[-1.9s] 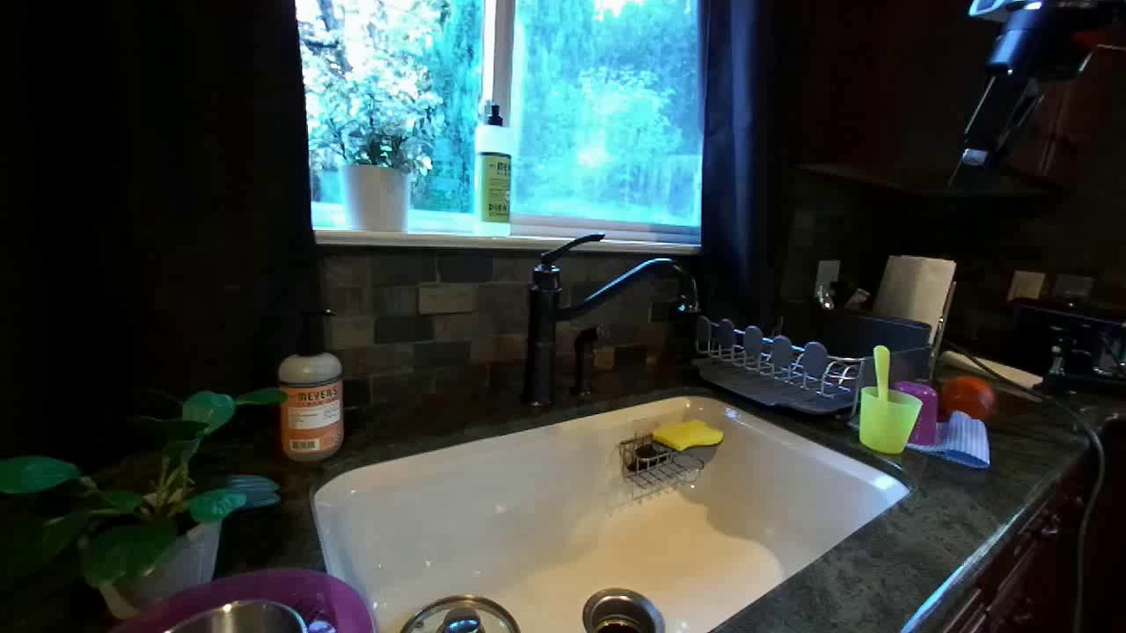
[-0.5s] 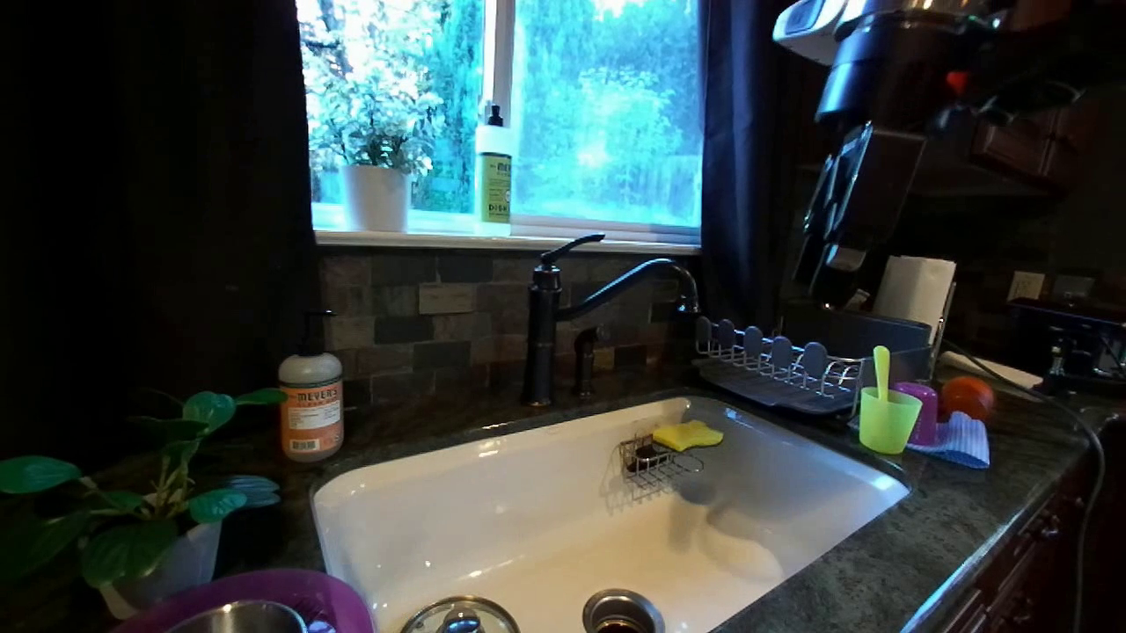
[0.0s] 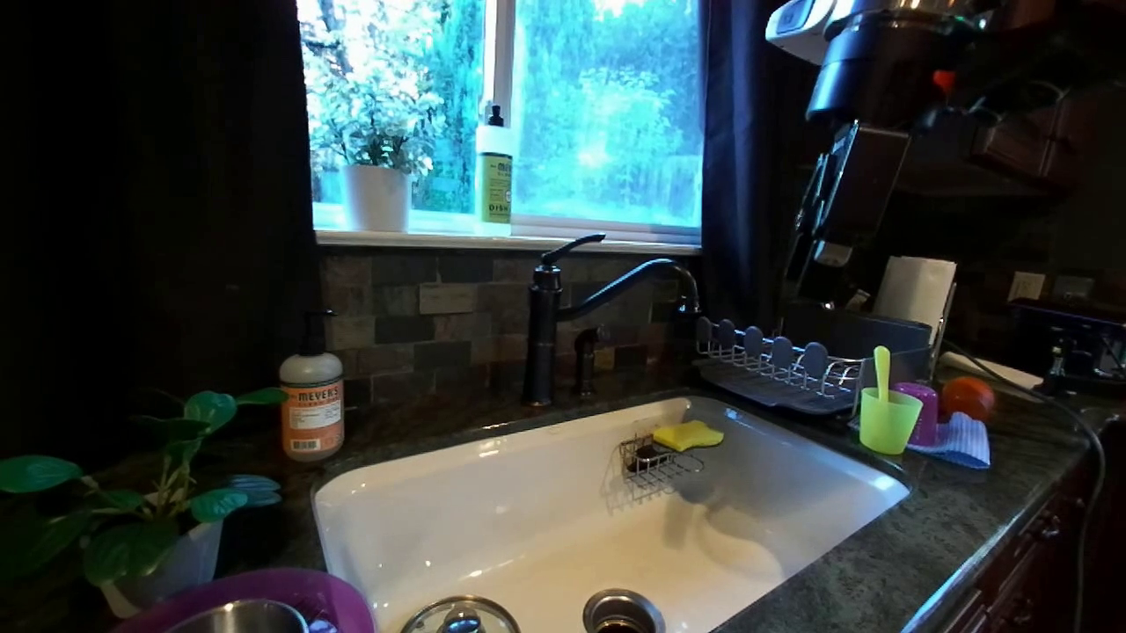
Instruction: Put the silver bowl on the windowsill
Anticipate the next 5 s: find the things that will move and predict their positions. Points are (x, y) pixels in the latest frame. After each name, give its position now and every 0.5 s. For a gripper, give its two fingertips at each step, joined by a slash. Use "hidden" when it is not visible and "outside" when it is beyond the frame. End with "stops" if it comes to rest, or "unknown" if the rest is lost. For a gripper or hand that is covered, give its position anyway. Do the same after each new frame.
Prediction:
silver bowl: (234, 628) (234, 628) (234, 628) (234, 628) (234, 628) (233, 628) (219, 628) (205, 629) (148, 617) (330, 412) (484, 300)
black robot gripper: (800, 309)/(781, 302) (662, 347)/(667, 375) (509, 537)/(531, 512) (440, 586)/(472, 543) (329, 631)/(371, 595) (189, 631)/(260, 624) (203, 631)/(253, 628) (217, 631)/(247, 631) (204, 607)/(220, 600) (376, 394)/(387, 389) (515, 288)/(525, 286)

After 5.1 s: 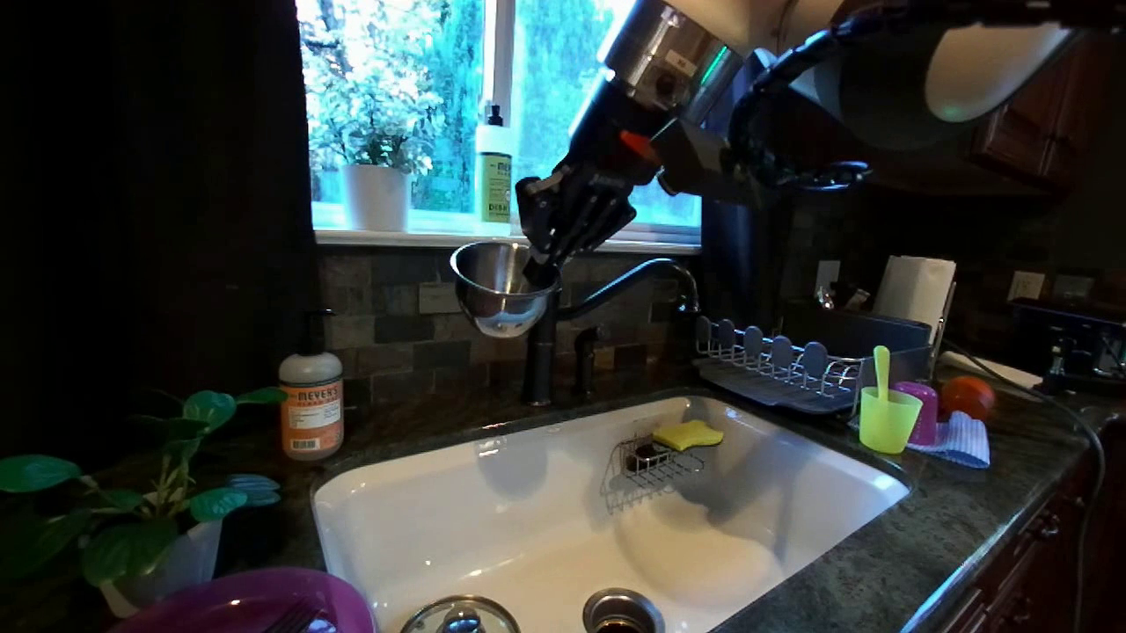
silver bowl: (503, 288) (543, 204) (589, 180) (635, 160) (652, 162) (644, 181) (631, 198) (609, 207) (599, 212) (590, 217) (584, 218)
black robot gripper: (533, 278)/(542, 276) (569, 197)/(577, 197) (611, 176)/(619, 176) (654, 159)/(661, 159) (670, 161)/(677, 161) (663, 180)/(669, 180) (649, 197)/(655, 197) (625, 208)/(630, 208) (614, 214)/(620, 214) (604, 218)/(609, 218) (598, 220)/(603, 220)

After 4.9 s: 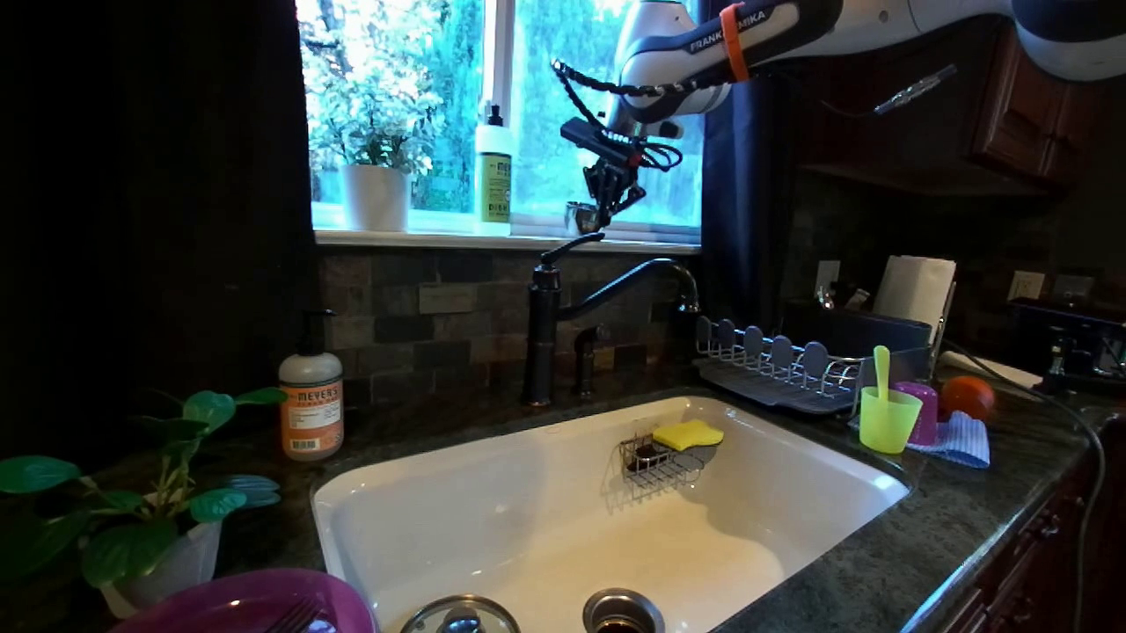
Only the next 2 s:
black robot gripper: (598, 220)/(603, 220) (597, 221)/(602, 221) (587, 213)/(608, 224) (590, 174)/(632, 193) (612, 120)/(667, 135)

